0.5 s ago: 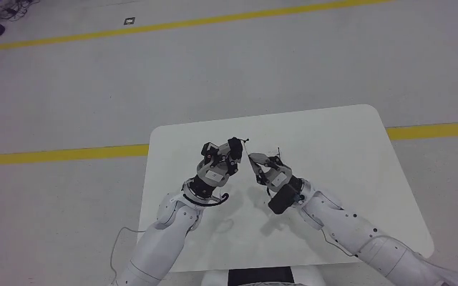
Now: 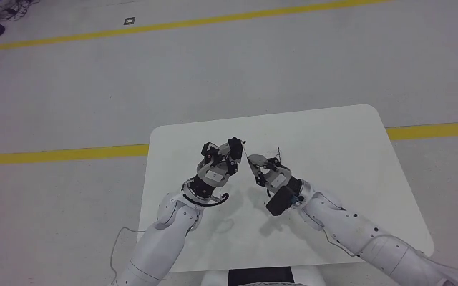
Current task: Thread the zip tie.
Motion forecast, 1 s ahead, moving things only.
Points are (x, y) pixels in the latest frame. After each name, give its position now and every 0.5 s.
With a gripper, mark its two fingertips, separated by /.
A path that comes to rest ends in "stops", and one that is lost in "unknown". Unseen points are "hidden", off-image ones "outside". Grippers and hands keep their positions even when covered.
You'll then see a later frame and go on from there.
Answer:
black zip tie: (243, 145) (252, 142) (252, 142)
robot's right gripper: (248, 157)/(248, 157) (273, 145)/(299, 126) (296, 148)/(342, 118)

